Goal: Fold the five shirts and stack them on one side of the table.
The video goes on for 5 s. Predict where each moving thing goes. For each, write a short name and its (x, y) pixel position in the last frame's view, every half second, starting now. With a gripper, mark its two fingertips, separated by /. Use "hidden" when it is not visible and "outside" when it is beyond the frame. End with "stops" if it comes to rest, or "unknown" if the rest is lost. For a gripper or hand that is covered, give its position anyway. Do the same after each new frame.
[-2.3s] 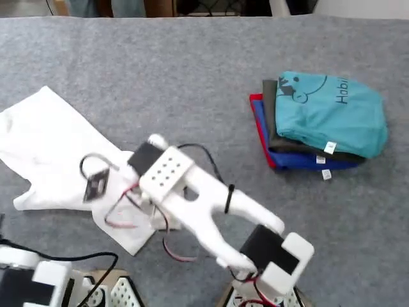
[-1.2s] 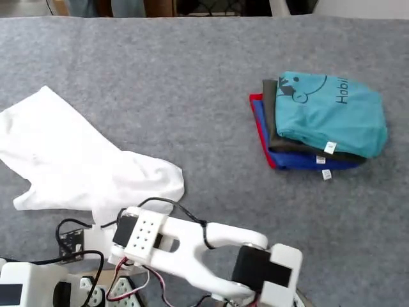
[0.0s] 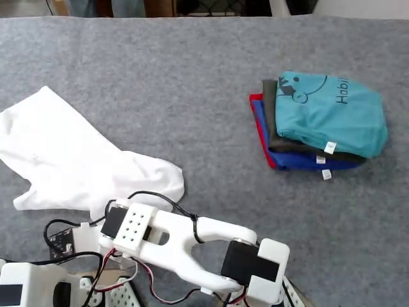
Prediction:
right gripper: (130, 249)/(133, 228) (131, 248)/(134, 227) (129, 248)/(133, 226) (129, 249)/(132, 228) (127, 245)/(129, 229) (123, 237)/(125, 229) (135, 209)/(141, 196) (136, 194)/(142, 181) (126, 191)/(130, 183) (115, 177)/(119, 172) (114, 151)/(119, 145)

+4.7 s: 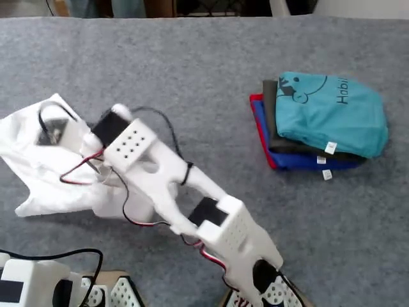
white printed T-shirt: (75, 164) (96, 171) (122, 157) (130, 150) (137, 145) (138, 145) (137, 143) (136, 142) stops
left gripper: outside outside (34, 147)/(17, 157) (63, 134)/(42, 151) (66, 149)/(47, 163) (57, 158)/(50, 164) (55, 160)/(50, 164) stops
right gripper: (111, 168)/(115, 163) (116, 139)/(121, 133) (159, 118)/(163, 115) (181, 111)/(188, 108) (197, 100)/(208, 96) (203, 115)/(215, 103) (203, 123)/(214, 107) (203, 128)/(211, 110) (203, 133)/(209, 113) (202, 142)/(207, 123) (198, 144)/(201, 125)

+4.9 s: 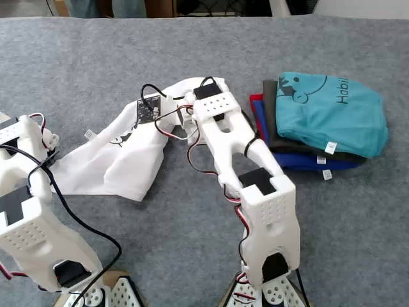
white printed T-shirt: (135, 140) (135, 141) (135, 141) (136, 140) (143, 140) (154, 141) (165, 142) (167, 155) (164, 161) (161, 165) (159, 167)
left gripper: (54, 161)/(50, 164) (54, 161)/(50, 164) (54, 161)/(50, 164) (54, 161)/(50, 164) (46, 153)/(42, 156) (34, 141)/(30, 144) (22, 129)/(17, 132) (56, 131)/(51, 134) (97, 148)/(86, 150) (136, 167)/(118, 168) (148, 180)/(126, 179)
right gripper: (198, 144)/(202, 125) (196, 145)/(199, 127) (198, 138)/(200, 133) (198, 133)/(200, 128) (202, 111)/(206, 106) (209, 78)/(215, 73) (216, 45)/(223, 40) (207, 72)/(213, 68) (213, 92)/(218, 88) (224, 105)/(229, 102) (226, 108)/(231, 105)

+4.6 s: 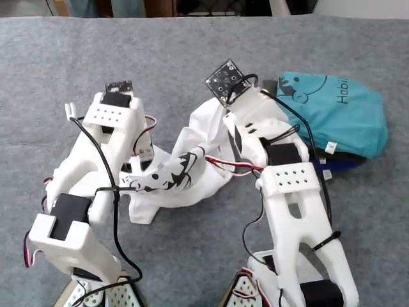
left gripper: (144, 171)/(124, 171) (149, 182)/(127, 180) (154, 193)/(129, 189) (144, 191)/(126, 186) (130, 188)/(119, 182) (120, 195)/(107, 184) (127, 207)/(111, 190) (126, 202)/(112, 185) (126, 197)/(114, 181) (129, 201)/(118, 182) (132, 205)/(121, 184)

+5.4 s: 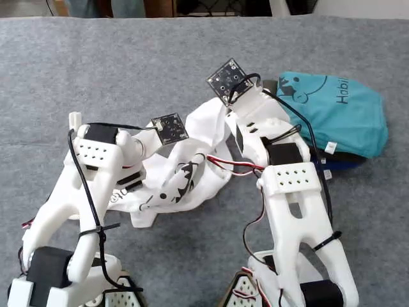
white printed T-shirt: (157, 170) (157, 170) (157, 170) (158, 169) (159, 168) (165, 149) (151, 125) (139, 119) (136, 125) (133, 131) (135, 133)
left gripper: (127, 185)/(118, 166) (136, 200)/(126, 180) (133, 191)/(128, 184) (131, 187)/(127, 182) (129, 184)/(126, 179) (92, 131)/(87, 129) outside outside outside (5, 109)/(1, 111) (16, 108)/(11, 110)
right gripper: (227, 108)/(232, 105) (227, 108)/(232, 105) (227, 108)/(232, 105) (229, 106)/(235, 103) (232, 103)/(237, 100) (253, 59)/(260, 57) (280, 16)/(292, 14) (264, 6)/(276, 3) (219, 12)/(229, 8) (174, 18)/(182, 13) (170, 35)/(177, 30)

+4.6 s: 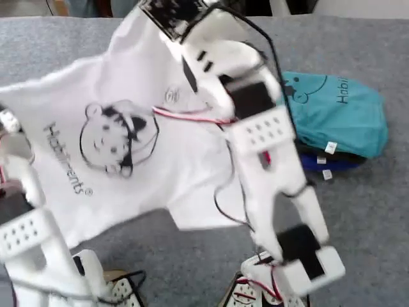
white printed T-shirt: (133, 132) (136, 133) (139, 135) (140, 138) (137, 142) (135, 147) (134, 149) (133, 149) (130, 150) stops
left gripper: (5, 109)/(1, 111) (18, 108)/(14, 110) (31, 107)/(27, 108) (40, 117)/(35, 118) (42, 144)/(38, 146) (44, 172)/(40, 173) (43, 180)/(38, 182) (40, 184)/(36, 185) (33, 185)/(28, 187) (34, 186)/(23, 192) (22, 191)/(8, 198)
right gripper: (165, 19)/(173, 14) (171, 39)/(178, 34) (178, 59)/(183, 54) (185, 85)/(190, 81) (195, 122)/(199, 118) (204, 159)/(207, 154) (207, 174)/(210, 170) (207, 185)/(211, 180) (212, 191)/(215, 187) (216, 197)/(223, 182) (215, 179)/(223, 164)

